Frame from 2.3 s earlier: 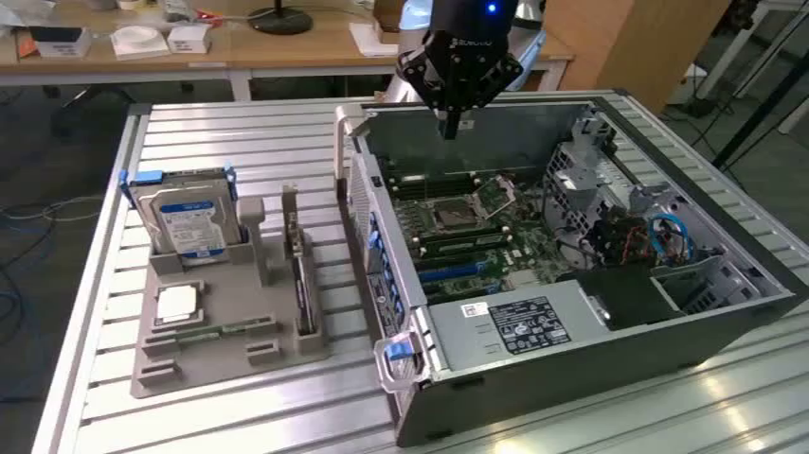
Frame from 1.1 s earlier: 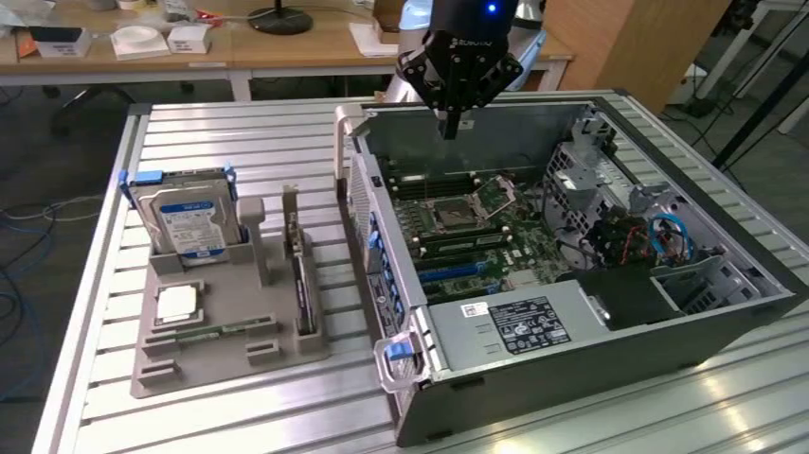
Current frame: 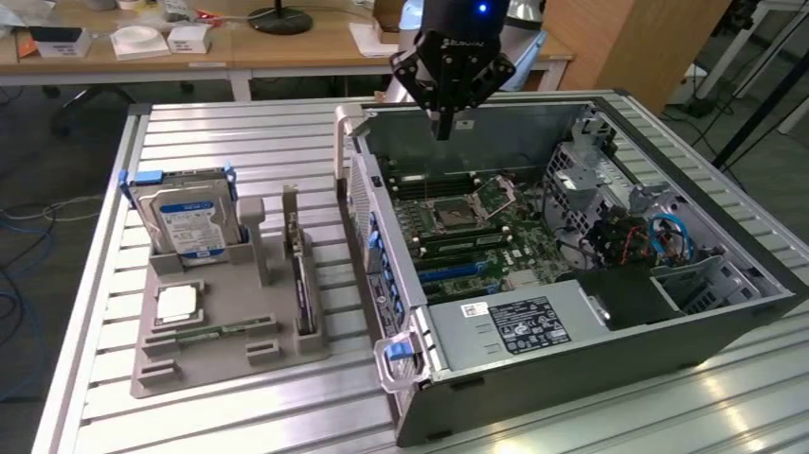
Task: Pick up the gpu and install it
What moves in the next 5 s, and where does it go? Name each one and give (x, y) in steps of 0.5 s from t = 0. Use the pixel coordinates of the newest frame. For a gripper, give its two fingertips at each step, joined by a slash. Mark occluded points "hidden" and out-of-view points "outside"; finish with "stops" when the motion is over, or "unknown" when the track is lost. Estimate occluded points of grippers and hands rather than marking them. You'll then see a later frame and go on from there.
gripper: (439, 136)/(438, 136) (436, 136)/(436, 136) (434, 136)/(433, 136) (430, 137)/(430, 137) (427, 137)/(426, 137) (423, 138)/(423, 138) (419, 138)/(419, 138) (416, 138)/(416, 138) (413, 138)/(413, 139) (410, 139)/(409, 139) (406, 139)/(406, 139)

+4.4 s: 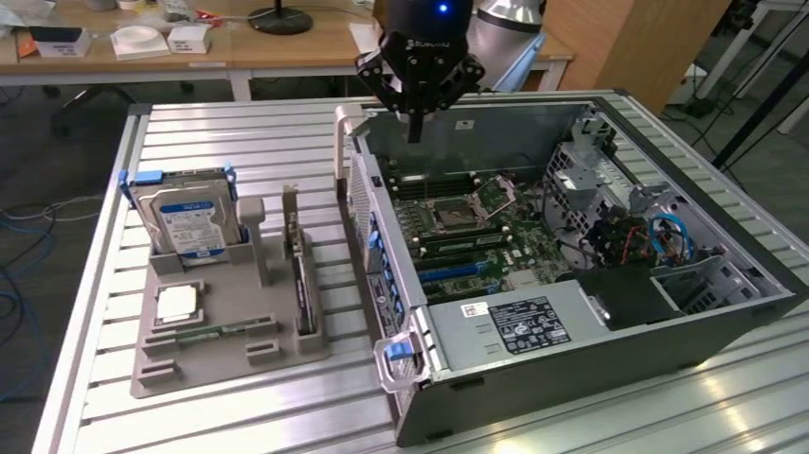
gripper: (411, 139)/(410, 139) (407, 139)/(407, 139) (403, 139)/(403, 139) (400, 140)/(399, 140) (396, 140)/(395, 140) (392, 141)/(391, 141) (388, 141)/(388, 141) (384, 141)/(383, 141) (379, 142)/(379, 142) (375, 142)/(374, 142) (370, 143)/(369, 143)

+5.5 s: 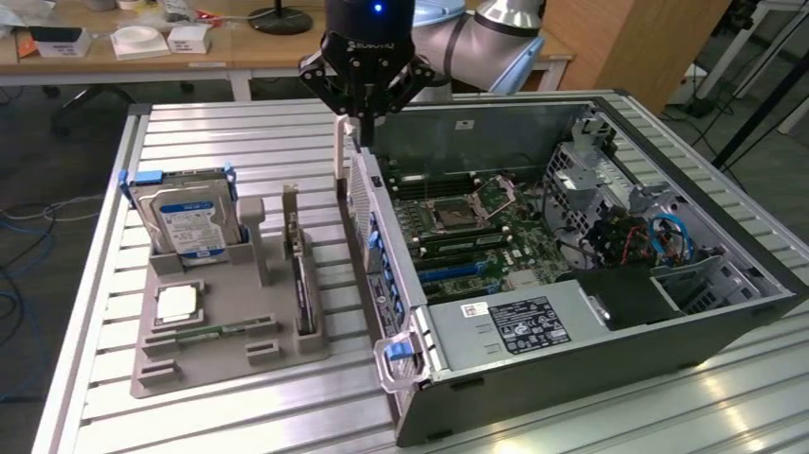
gripper: (364, 143)/(364, 143) (359, 144)/(359, 144) (352, 144)/(351, 144) (344, 145)/(343, 145) (336, 146)/(335, 146) (328, 146)/(328, 146) (321, 147)/(320, 147) (314, 148)/(313, 148) (306, 148)/(306, 148) (299, 149)/(299, 149) (292, 150)/(292, 150)

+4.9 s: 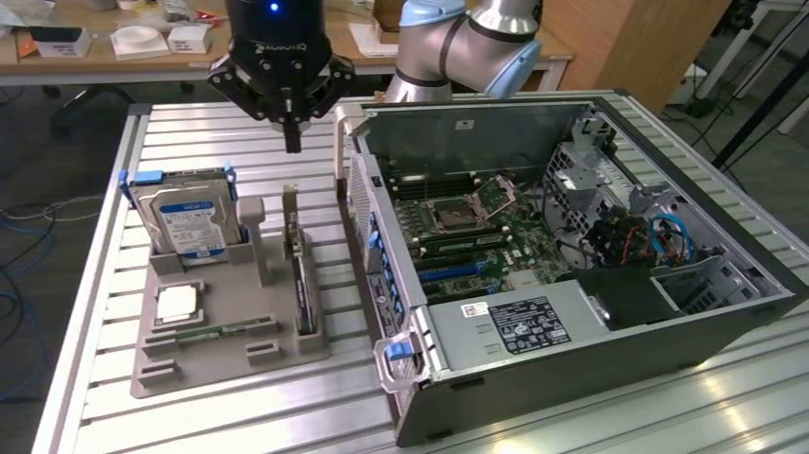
gripper: (294, 150)/(293, 150) (286, 150)/(286, 150) (279, 151)/(278, 151) (272, 152)/(271, 152) (262, 152)/(262, 152) (255, 153)/(255, 153) (249, 154)/(248, 154) (242, 154)/(242, 154) (235, 155)/(235, 155) (228, 155)/(228, 155) (222, 156)/(221, 156)

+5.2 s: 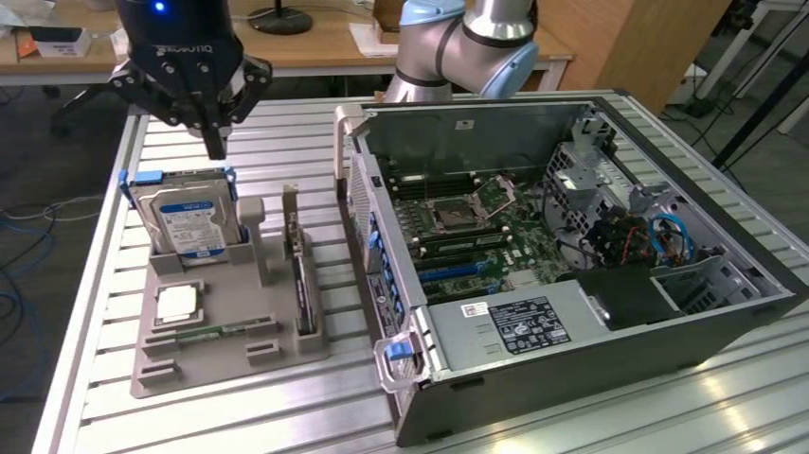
gripper: (219, 156)/(218, 156) (212, 157)/(211, 157) (205, 158)/(204, 158) (198, 158)/(197, 158) (191, 159)/(190, 159) (184, 159)/(184, 159) (177, 160)/(177, 160) (171, 160)/(170, 161) (164, 161)/(163, 161) (158, 162)/(157, 162) (151, 162)/(150, 162)

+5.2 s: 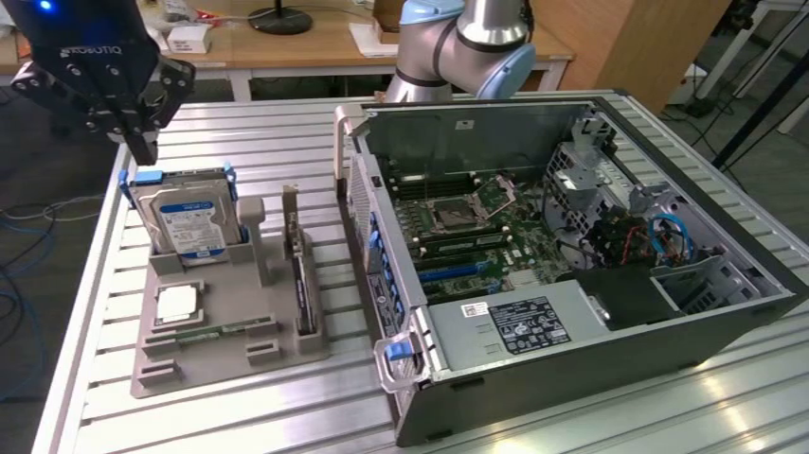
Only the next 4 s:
gripper: (148, 162)/(148, 162) (142, 163)/(141, 163) (135, 164)/(135, 164) (129, 164)/(128, 164) (123, 165)/(123, 165) (117, 165)/(116, 165) (110, 166)/(110, 166) (103, 166)/(103, 166) (97, 167)/(96, 167)

